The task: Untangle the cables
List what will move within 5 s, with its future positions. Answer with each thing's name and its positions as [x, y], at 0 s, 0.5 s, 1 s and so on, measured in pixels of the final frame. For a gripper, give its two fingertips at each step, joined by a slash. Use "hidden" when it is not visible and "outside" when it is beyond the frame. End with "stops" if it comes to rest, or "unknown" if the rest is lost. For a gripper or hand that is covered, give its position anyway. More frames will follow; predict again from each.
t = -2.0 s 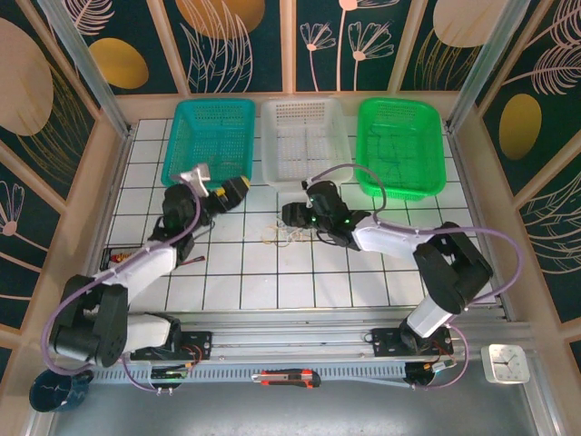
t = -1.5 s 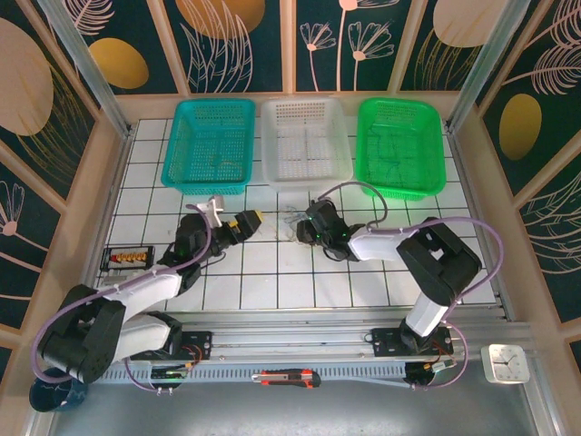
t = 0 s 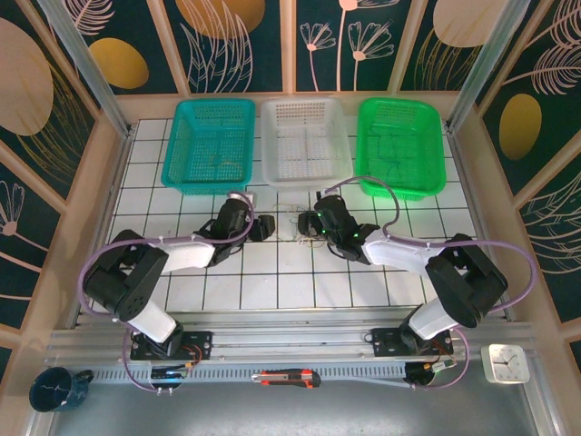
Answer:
yellow cable: [290, 230] [290, 229] [289, 228] [289, 227] [289, 226] [289, 224] [290, 223] [290, 223] [290, 214] [287, 204] [270, 174]
yellow cable: [310, 239] hidden hidden hidden hidden [303, 241] [303, 241] [303, 241] [302, 243] [302, 248] [303, 250]
robot's left gripper: [255, 220]/[271, 220] [240, 223]/[263, 217] [222, 208]/[238, 194] [231, 208]/[244, 196] [237, 211]/[251, 201] [261, 212]/[271, 205] [275, 217]/[281, 212] [280, 214]/[280, 213] [284, 195]/[284, 195] [285, 184]/[285, 184] [279, 151]/[279, 151]
robot's right gripper: [303, 219]/[319, 219] [276, 231]/[290, 225] [275, 241]/[288, 232] [280, 244]/[286, 240] [282, 234]/[282, 234] [283, 234]/[283, 234] [283, 230]/[283, 230] [284, 232]/[284, 232] [283, 230]/[288, 226] [285, 223]/[288, 220] [295, 234]/[298, 232]

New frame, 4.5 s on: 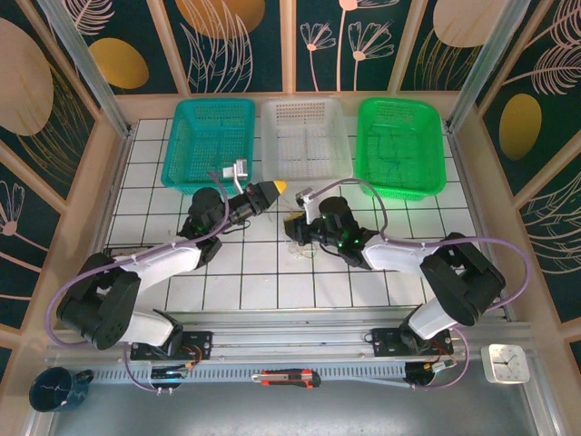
yellow cable: [287, 204] [270, 174] [249, 146] [223, 138] [216, 148] [216, 160] stops
white cable: [300, 240] [300, 242] [300, 243] [300, 243] [300, 243] [300, 243] [300, 243] [300, 243] [303, 246] [307, 251] [308, 253]
blue cable: [297, 225] [297, 227] [298, 228] [297, 230] [297, 230] [297, 230] [297, 230] [297, 230] [299, 232] [304, 237] [305, 239]
yellow cable: [302, 248] [303, 250] [303, 252] [303, 252] [303, 252] [303, 252] [303, 252] [303, 252] [305, 255] [309, 262] [310, 264]
robot's left gripper: [285, 184]/[285, 184] [279, 151]/[279, 151] [237, 118]/[237, 118] [205, 95]/[205, 95] [197, 110]/[206, 106] [190, 90]/[217, 80] [238, 179]/[257, 173] [241, 213]/[257, 204] [243, 209]/[259, 198] [254, 215]/[273, 211] [262, 218]/[278, 219]
robot's right gripper: [284, 222]/[288, 220] [295, 234]/[298, 232] [306, 243]/[309, 242] [314, 239]/[319, 237] [316, 239]/[330, 235] [315, 241]/[329, 236] [315, 233]/[330, 230] [293, 226]/[319, 219] [290, 227]/[309, 222] [300, 239]/[310, 236] [300, 238]/[310, 234]

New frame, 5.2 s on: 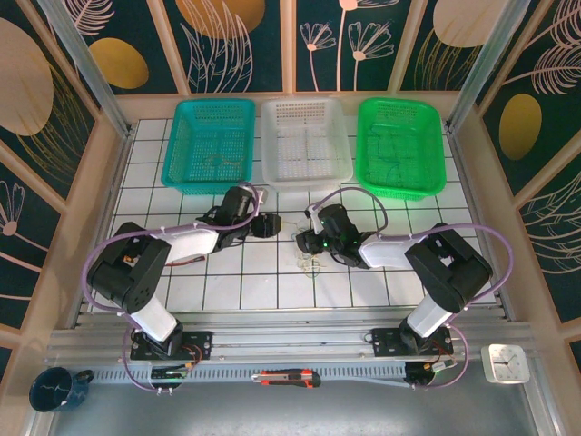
yellow cable: [290, 230] [292, 226] [295, 221] [296, 207] [295, 189] [296, 185] [299, 176] [300, 169] [300, 168] [267, 144] [221, 139]
robot's left gripper: [264, 221]/[279, 222] [269, 229]/[279, 231] [274, 224]/[274, 224] [283, 183]/[283, 183] [280, 176]/[281, 176] [279, 176]/[279, 176] [284, 173]/[284, 173] [285, 171]/[285, 171] [283, 165]/[283, 165] [266, 148]/[266, 148] [210, 133]/[211, 133]
robot's right gripper: [300, 238]/[310, 234] [300, 238]/[310, 234] [300, 239]/[310, 235] [299, 242]/[312, 237] [295, 235]/[314, 228] [301, 215]/[321, 207] [306, 194]/[330, 186] [306, 177]/[324, 172] [323, 195]/[323, 195] [317, 202]/[327, 200] [314, 213]/[329, 210]

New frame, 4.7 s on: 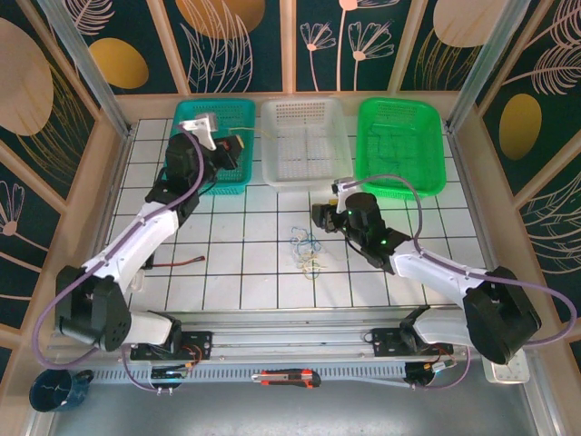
yellow cable: [254, 134] [218, 143] [214, 151] stops
white cable: [310, 253] [310, 253] [310, 253] [310, 253] [310, 253] [308, 249] [305, 241] [303, 233] [300, 228] [298, 221] [300, 201]
blue cable: [306, 242] [306, 242] [306, 242] [306, 242] [306, 242] [303, 240] [298, 239] [292, 237] [290, 238] [289, 240] [287, 244]
yellow cable: [310, 266] [310, 266] [310, 266] [310, 266] [310, 266] [311, 261] [313, 253] [314, 245] [312, 240] [310, 237] [306, 239]
robot's left gripper: [238, 138]/[238, 138] [202, 131]/[204, 130] [191, 128]/[218, 121] [220, 151]/[243, 147] [250, 184]/[272, 182] [252, 186]/[274, 184] [249, 186]/[271, 184] [254, 191]/[276, 198] [278, 204]/[297, 218] [296, 189]/[312, 201] [311, 195]/[312, 195]
robot's right gripper: [315, 206]/[329, 203] [316, 219]/[330, 217] [322, 225]/[340, 226] [336, 237]/[354, 244] [344, 255]/[357, 263] [344, 257]/[353, 262] [340, 237]/[340, 237] [323, 181]/[323, 181] [314, 174]/[315, 174] [305, 171]/[305, 171] [302, 136]/[302, 136]

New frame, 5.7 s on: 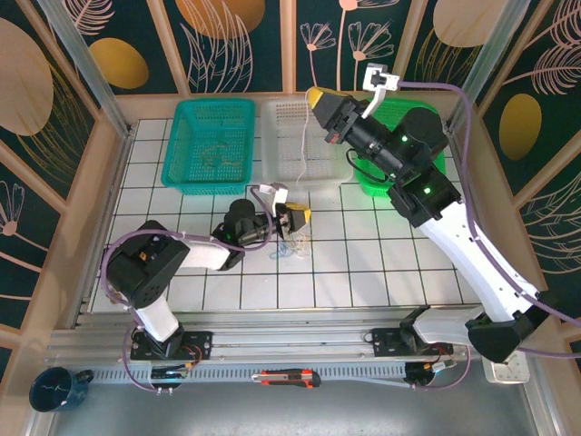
white cable: [302, 173] [300, 156] [308, 138] [320, 107] [321, 108] [322, 110] [322, 112] [316, 124] [306, 139] [303, 144] [302, 147]
blue cable: [284, 249] [294, 261] [301, 253] stops
robot's left gripper: [307, 209]/[310, 211] [304, 219]/[310, 223] [301, 225]/[308, 229] [299, 235]/[304, 237] [297, 236]/[304, 240] [289, 220]/[305, 229] [250, 199]/[274, 201] [220, 180]/[245, 173] [228, 163]/[252, 155] [236, 172]/[259, 164] [233, 196]/[254, 187]
robot's right gripper: [312, 92]/[312, 92] [311, 79]/[311, 79] [326, 46]/[326, 46] [340, 27]/[340, 27] [349, 19]/[349, 19] [332, 31]/[332, 31] [335, 38]/[335, 38] [325, 43]/[325, 43] [308, 81]/[308, 81] [299, 115]/[314, 118] [315, 135]/[331, 138]

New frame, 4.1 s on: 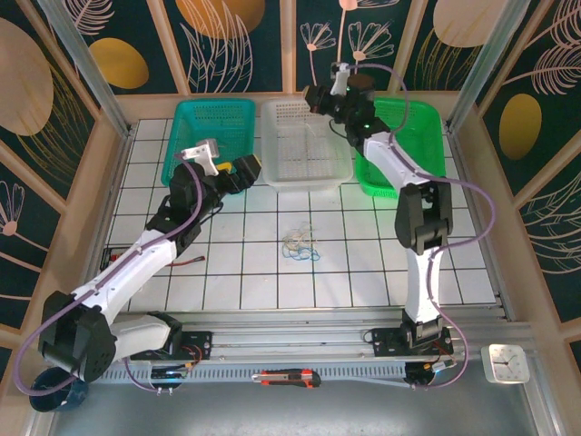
yellow cable: [299, 240] [299, 240] [299, 240] [299, 240] [299, 240] [299, 240] [305, 239] [308, 226] stops
robot's left gripper: [230, 164]/[254, 157] [237, 175]/[259, 167] [236, 197]/[257, 189] [278, 220]/[298, 223] [302, 226]/[315, 232] [303, 230]/[312, 235] [308, 229]/[308, 229] [312, 210]/[313, 210] [310, 200]/[310, 200] [308, 207]/[308, 207] [309, 206]/[309, 206]
robot's right gripper: [306, 91]/[306, 91] [301, 111]/[318, 113] [313, 154]/[329, 156] [323, 212]/[340, 216] [337, 214]/[354, 220] [337, 215]/[354, 221] [329, 218]/[343, 222] [314, 231]/[326, 234] [318, 238]/[330, 241] [321, 224]/[334, 227] [312, 224]/[327, 228]

